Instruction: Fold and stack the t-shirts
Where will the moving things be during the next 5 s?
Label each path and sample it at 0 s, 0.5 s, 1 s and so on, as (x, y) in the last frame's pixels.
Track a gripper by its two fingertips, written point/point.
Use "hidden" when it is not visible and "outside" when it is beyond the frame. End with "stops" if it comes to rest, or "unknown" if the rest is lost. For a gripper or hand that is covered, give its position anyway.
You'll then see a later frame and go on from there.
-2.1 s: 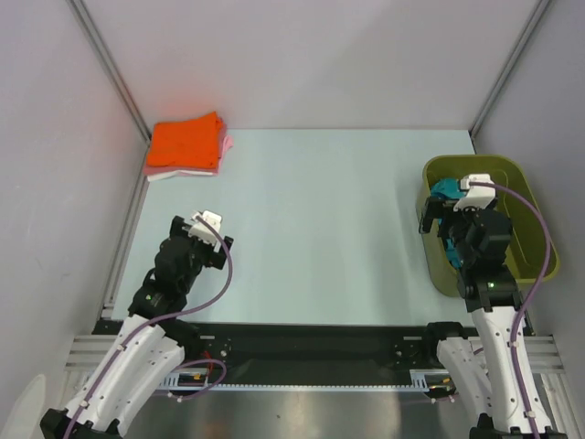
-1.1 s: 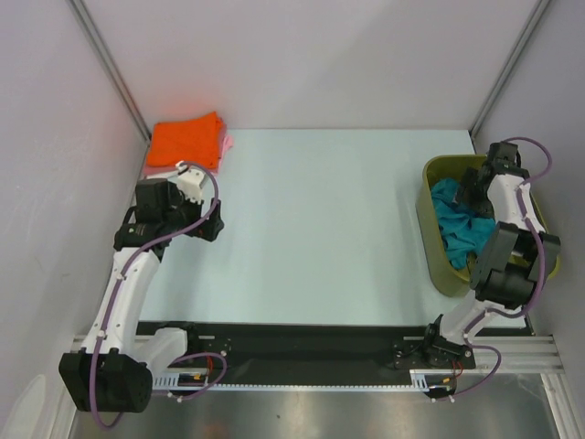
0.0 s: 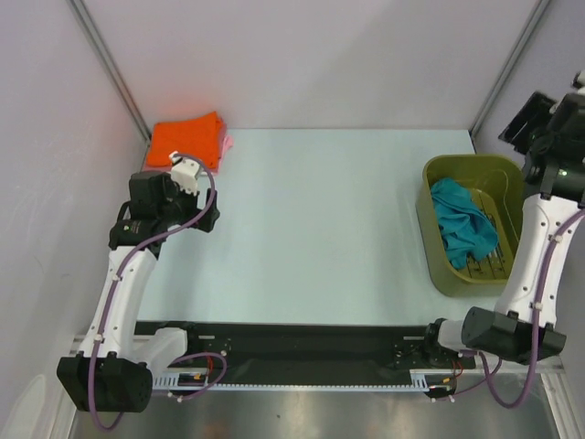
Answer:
teal t-shirt: (463, 222) (463, 222) (463, 220) (466, 195) (417, 112) (275, 174) (259, 222) (261, 222) (264, 219) (273, 210) (283, 210)
robot's left gripper: (188, 202)/(218, 213) (189, 204)/(219, 215) (190, 204)/(220, 215) (190, 203)/(220, 214) (188, 175)/(219, 186) (186, 153)/(217, 164) (200, 200)/(226, 212) (205, 235)/(224, 245) (202, 272)/(207, 276) (205, 198)/(207, 199) (197, 198)/(215, 207)
robot's right gripper: (509, 126)/(536, 140) (467, 201)/(492, 221) (470, 215)/(470, 215) (504, 139)/(504, 139) (423, 10)/(423, 10) (321, 43)/(321, 43) (287, 137)/(296, 136) (316, 169)/(335, 165) (321, 192)/(326, 191) (350, 214)/(350, 214) (357, 218)/(357, 218)

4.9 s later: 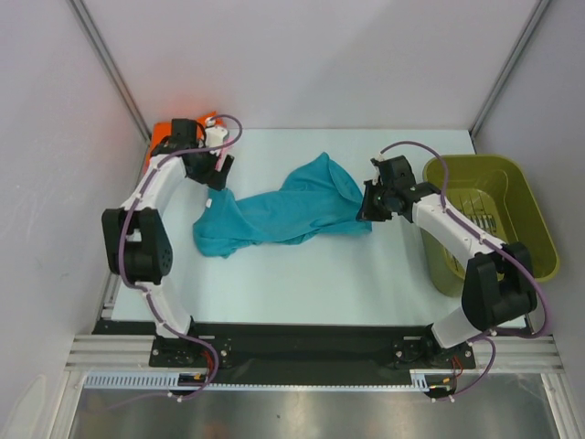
teal t-shirt: (283, 210) (283, 210) (283, 210) (285, 207) (289, 202) (290, 193) (272, 134) (290, 142) (289, 209) stops
robot's left gripper: (200, 175)/(224, 186) (223, 251)/(231, 263) (224, 254)/(233, 265) (230, 254)/(230, 254) (164, 178)/(164, 178) (142, 148)/(142, 148) (139, 54)/(139, 54) (189, 180)/(189, 180) (199, 265)/(200, 266) (199, 249)/(205, 258) (206, 284)/(209, 303)
robot's right gripper: (357, 218)/(357, 218) (356, 217)/(356, 217) (359, 219)/(359, 219) (365, 217)/(365, 217) (398, 158)/(398, 158) (402, 119)/(402, 119) (400, 52)/(400, 52) (389, 148)/(389, 148) (376, 239)/(376, 239) (380, 245)/(390, 247) (375, 261)/(381, 263)

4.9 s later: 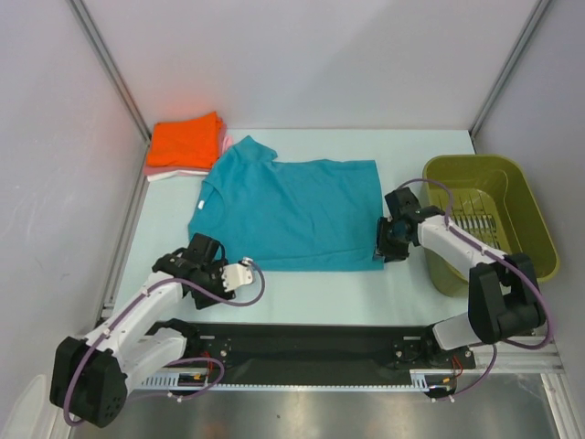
teal t-shirt: (287, 210) (287, 210) (288, 210) (288, 206) (288, 206) (288, 206) (294, 214) (295, 220) stops
robot's left gripper: (208, 284)/(212, 302) (205, 285)/(205, 285) (205, 263)/(205, 263) (206, 224)/(206, 224) (211, 225)/(211, 225) (211, 225)/(211, 225) (204, 244)/(204, 244) (203, 258)/(203, 258) (215, 217)/(215, 217) (213, 206)/(220, 214) (177, 215)/(196, 222)
robot's right gripper: (374, 258)/(384, 260) (375, 264)/(375, 264) (381, 268)/(381, 268) (381, 238)/(381, 238) (376, 267)/(388, 272) (376, 265)/(376, 265) (384, 269)/(384, 269) (386, 275)/(386, 275) (387, 245)/(387, 245) (385, 240)/(393, 242) (386, 242)/(402, 247)

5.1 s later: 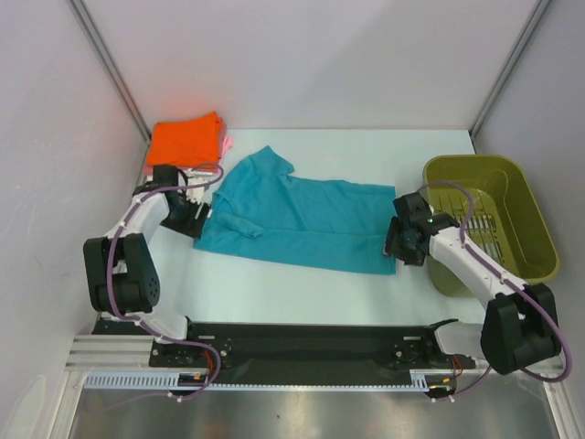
teal t-shirt: (294, 219) (294, 222) (294, 231) (291, 247) stops
robot's left gripper: (180, 230)/(200, 237) (202, 246)/(205, 246) (199, 275)/(199, 275) (178, 287)/(191, 295) (196, 271)/(206, 278) (184, 265)/(197, 269) (179, 268)/(193, 271) (198, 255)/(211, 260) (211, 223)/(224, 228) (228, 172)/(241, 175) (236, 170)/(249, 173)
robot's right gripper: (386, 256)/(404, 261) (386, 273)/(391, 274) (391, 277)/(391, 277) (390, 269)/(410, 280) (287, 268)/(295, 262) (245, 294)/(245, 293) (240, 268)/(240, 267) (254, 237)/(256, 236) (289, 215)/(297, 213) (370, 191)/(379, 191) (380, 209)/(389, 209)

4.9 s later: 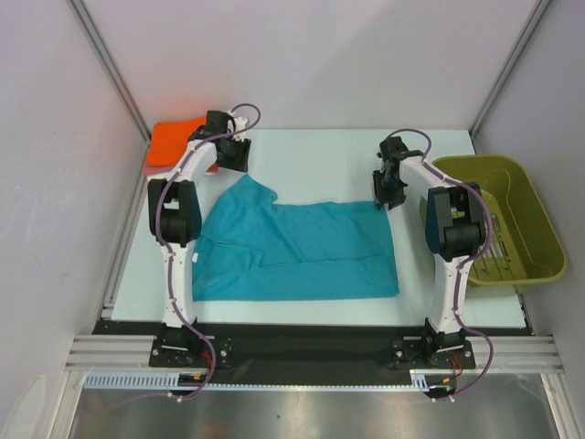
teal t-shirt: (291, 247) (291, 247) (291, 246) (291, 253) (291, 262) (292, 265) (292, 260) (294, 255) (293, 259) stops
robot's left gripper: (235, 169)/(248, 171) (247, 179)/(249, 180) (248, 171)/(248, 171) (235, 193)/(235, 193) (219, 250)/(219, 250) (212, 252)/(212, 252) (208, 221)/(208, 221) (206, 216)/(206, 216) (210, 222)/(210, 222) (212, 271)/(212, 271) (212, 267)/(212, 267)
robot's right gripper: (379, 208)/(388, 208) (379, 209)/(388, 209) (376, 204)/(376, 204) (379, 218)/(379, 218) (389, 255)/(389, 255) (386, 238)/(386, 238) (386, 210)/(386, 210) (386, 192)/(386, 192) (386, 208)/(386, 208) (386, 236)/(386, 236) (387, 246)/(392, 247)

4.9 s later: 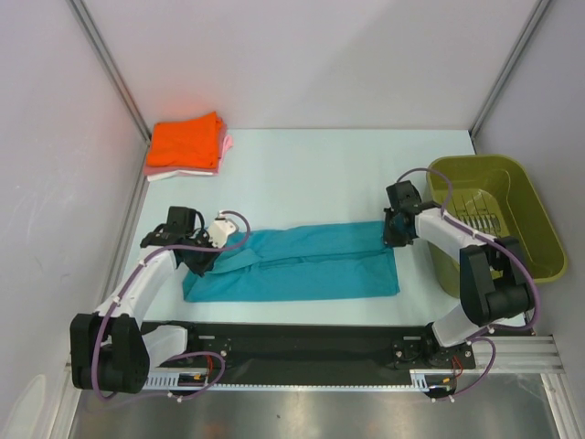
robot's left gripper: (212, 268)/(212, 268) (204, 262)/(214, 274) (194, 241)/(208, 246) (191, 242)/(205, 246) (192, 241)/(206, 246) (206, 255)/(217, 260) (201, 255)/(213, 263) (195, 245)/(208, 251) (191, 234)/(204, 240) (192, 234)/(208, 239) (205, 238)/(205, 238)
robot's right gripper: (388, 244)/(389, 244) (357, 227)/(371, 226) (240, 240)/(250, 233) (242, 255)/(243, 254) (252, 281)/(255, 278) (257, 272)/(263, 267) (251, 271)/(259, 266) (263, 277)/(263, 277) (262, 284)/(272, 277) (345, 210)/(355, 210) (380, 232)/(392, 232)

